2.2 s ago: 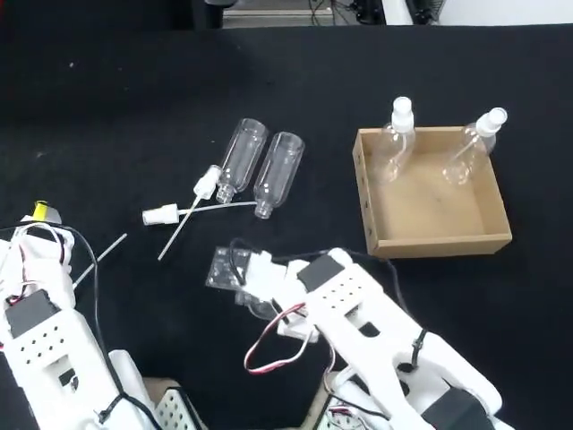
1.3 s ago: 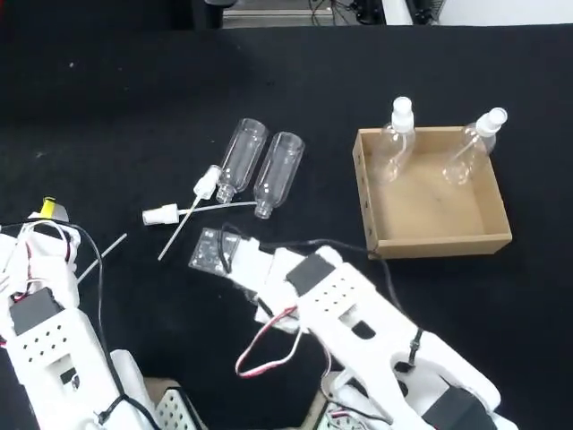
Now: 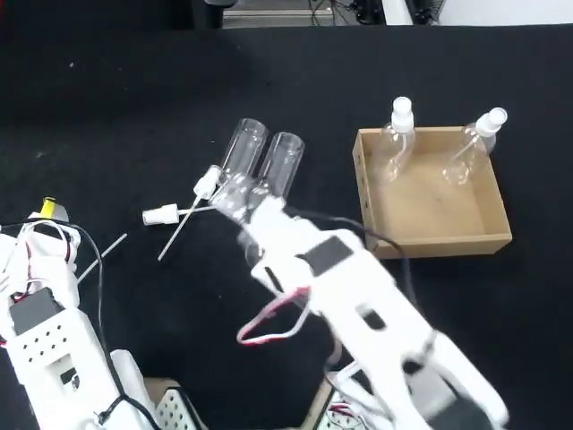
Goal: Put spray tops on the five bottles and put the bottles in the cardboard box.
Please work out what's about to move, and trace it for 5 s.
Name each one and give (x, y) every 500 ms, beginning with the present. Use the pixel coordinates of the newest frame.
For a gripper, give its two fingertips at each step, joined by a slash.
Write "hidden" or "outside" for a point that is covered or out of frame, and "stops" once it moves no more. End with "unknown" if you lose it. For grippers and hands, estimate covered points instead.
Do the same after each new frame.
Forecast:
clear plastic bottle: (267, 258) (265, 230) (262, 234) (261, 236) (261, 236) (260, 236) (260, 236) (260, 236) (260, 236) (260, 236) (267, 231)
left gripper: (44, 202)/(50, 199) (89, 191)/(95, 188) (93, 194)/(102, 192) (99, 202)/(113, 201) (106, 212)/(127, 214) (114, 221)/(140, 226) (122, 225)/(150, 231) (148, 212)/(176, 221) (184, 178)/(212, 188) (198, 178)/(226, 194) (198, 180)/(224, 197)
right gripper: (251, 265)/(272, 239) (227, 224)/(264, 192) (225, 227)/(263, 198) (225, 229)/(262, 201) (225, 230)/(262, 202) (225, 230)/(262, 202) (225, 231)/(262, 202) (225, 231)/(261, 202) (225, 231)/(261, 202) (225, 231)/(261, 202) (233, 225)/(270, 199)

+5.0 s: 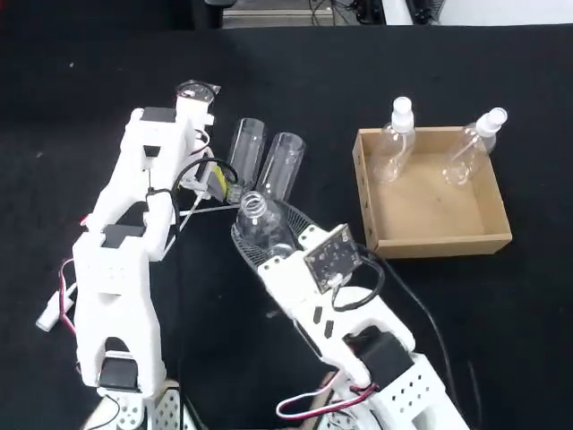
white spray top with tube: (197, 201) (199, 199) (194, 191) (209, 162) (239, 123) (263, 93) (264, 96) (266, 95) (272, 86) (261, 85) (257, 87)
left gripper: (198, 180)/(224, 197) (203, 176)/(228, 191) (201, 171)/(217, 178) (216, 137)/(231, 138) (245, 86)/(266, 85) (269, 45)/(295, 43) (270, 49)/(297, 47) (272, 48)/(300, 47) (276, 37)/(304, 35) (258, 33)/(291, 33) (252, 35)/(287, 37)

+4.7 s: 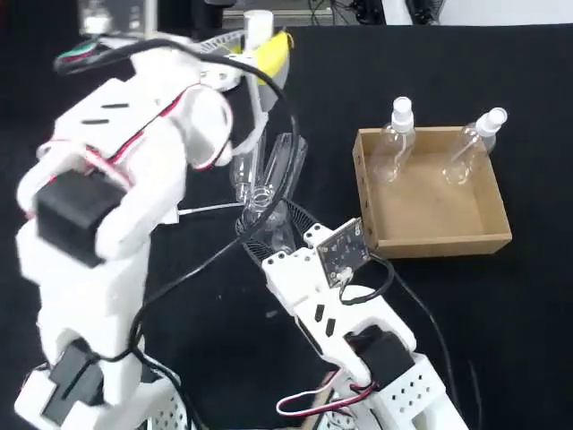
clear plastic bottle: (271, 226) (271, 226) (271, 226) (271, 226) (271, 226) (270, 227) (268, 230) (268, 228) (268, 225) (268, 225) (322, 206)
white spray top with tube: (256, 84) (258, 90) (259, 98) (259, 115) (258, 133) (257, 148) (257, 153) (256, 173) (255, 196) (261, 201) (325, 177)
left gripper: (251, 31)/(286, 32) (253, 38)/(288, 40) (254, 47)/(289, 50) (252, 67)/(286, 70) (251, 88)/(283, 90) (250, 105)/(281, 108) (251, 112)/(281, 114) (246, 137)/(277, 140) (240, 167)/(272, 171) (238, 173)/(317, 205) (120, 211)/(148, 205)
right gripper: (237, 220)/(275, 198) (237, 220)/(275, 198) (237, 220)/(275, 198) (237, 221)/(275, 198) (237, 221)/(274, 199) (237, 222)/(274, 200) (237, 226)/(272, 203) (238, 222)/(274, 198) (238, 216)/(276, 192) (238, 216)/(276, 192) (298, 189)/(340, 176)

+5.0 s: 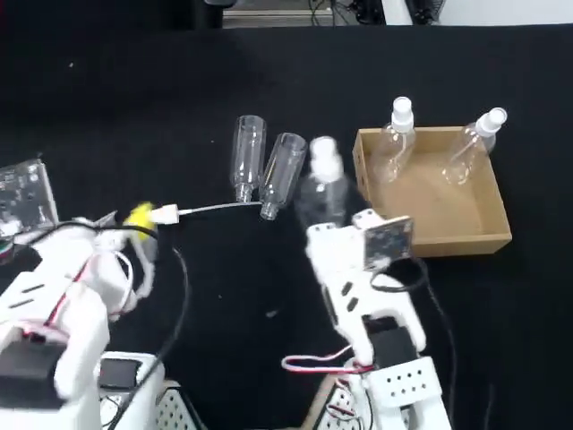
clear plastic bottle: (322, 206) (332, 206) (341, 206) (357, 204) (379, 200) (385, 197) (394, 193) (398, 195) (399, 157) (402, 158) (409, 168)
white spray top with tube: (325, 177) (335, 178) (345, 179) (362, 176) (383, 171) (389, 168) (397, 164) (400, 165) (403, 121) (406, 125) (415, 141)
left gripper: (120, 211)/(148, 205) (118, 227)/(138, 222) (116, 244)/(128, 240) (115, 254)/(123, 250) stops
right gripper: (298, 189)/(340, 176) (307, 189)/(350, 180) (316, 189)/(360, 183) (331, 188)/(375, 184) (350, 185)/(395, 182) (355, 180)/(402, 178) (363, 174)/(413, 172) (366, 174)/(419, 172) (369, 137)/(423, 135) (375, 137)/(425, 138) (385, 146)/(430, 151)

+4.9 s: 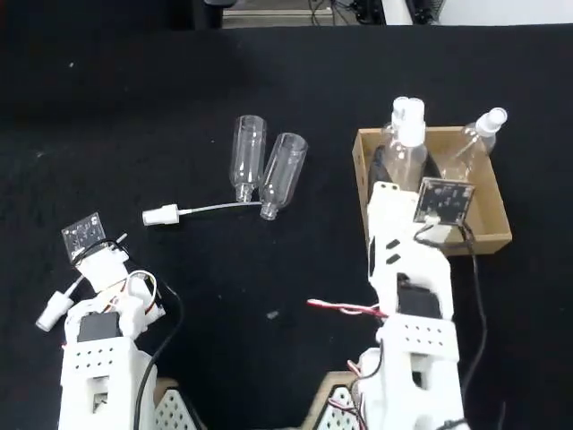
clear plastic bottle: (405, 168) (426, 168) (421, 173) (414, 182) (408, 191) (406, 192) (403, 191) (401, 191) (402, 193) stops
white spray top with tube: (409, 141) (436, 141) (431, 148) (423, 159) (415, 170) (411, 172) (408, 172) (406, 173) (408, 180) stops
right gripper: (380, 146)/(425, 150) (406, 145)/(447, 157) (402, 150)/(443, 161) (396, 159)/(436, 168) (391, 166)/(431, 173) (389, 166)/(428, 173) (386, 165)/(426, 171) (385, 164)/(425, 169) (387, 164)/(432, 167) (384, 166)/(433, 169) (383, 167)/(452, 179)

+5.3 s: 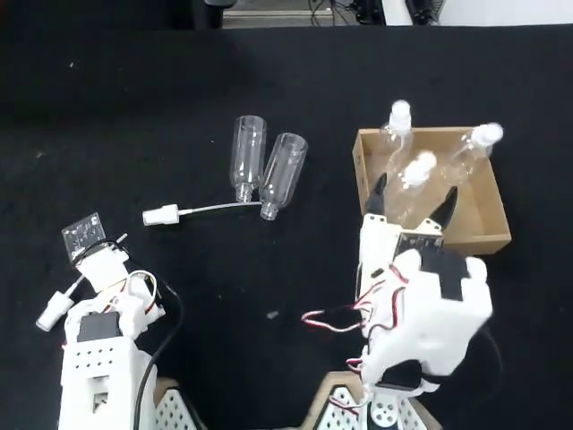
right gripper: (385, 173)/(455, 186) (388, 171)/(459, 184) (389, 169)/(463, 183) (400, 151)/(480, 165) (410, 133)/(503, 148) (318, 153)/(381, 136) (283, 186)/(319, 166) (269, 197)/(303, 182) (270, 198)/(302, 187) (269, 192)/(301, 187) (268, 181)/(300, 184)

